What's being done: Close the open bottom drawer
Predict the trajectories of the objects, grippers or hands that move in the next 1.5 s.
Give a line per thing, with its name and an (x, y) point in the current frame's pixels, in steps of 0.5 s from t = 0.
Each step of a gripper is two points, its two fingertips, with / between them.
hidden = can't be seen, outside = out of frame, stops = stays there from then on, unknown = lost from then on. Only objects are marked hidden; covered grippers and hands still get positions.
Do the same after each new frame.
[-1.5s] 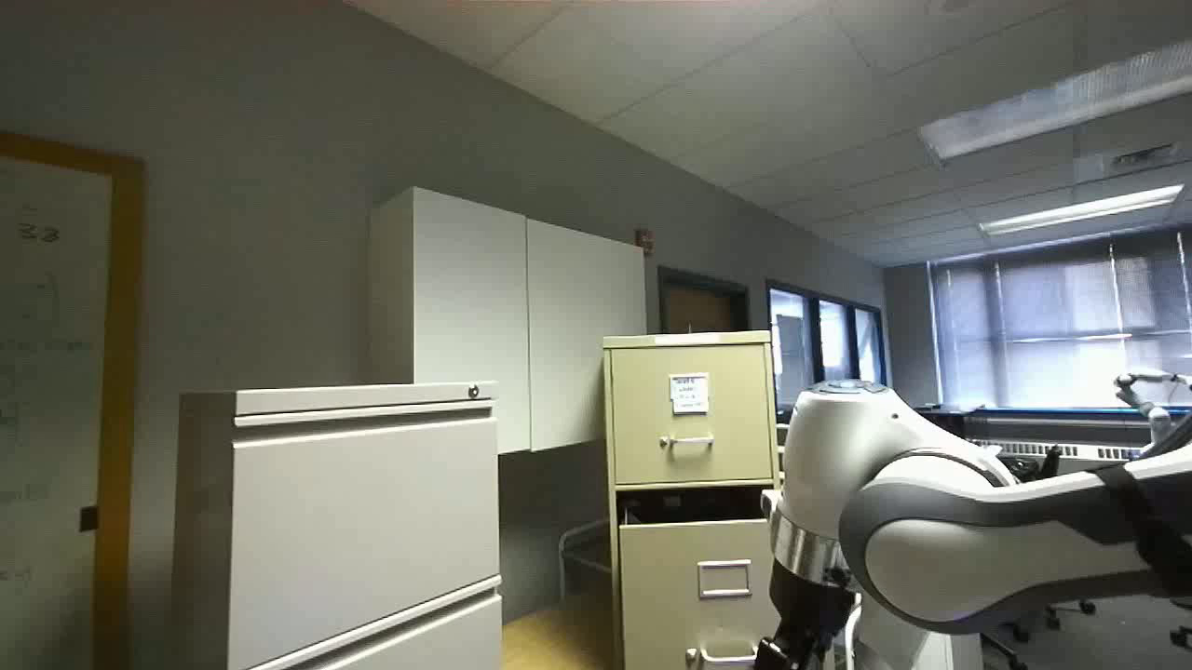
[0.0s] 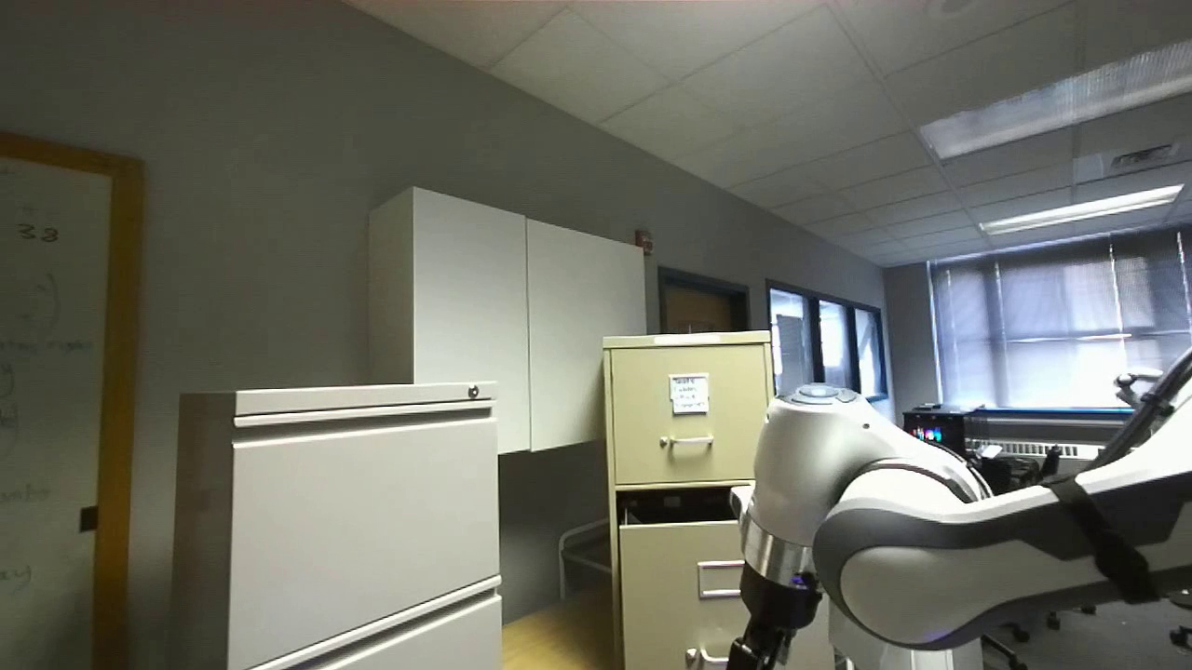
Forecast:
gripper: (775, 654)/outside (702, 668)/outside (673, 625)/(673, 625) (668, 567)/(668, 568)

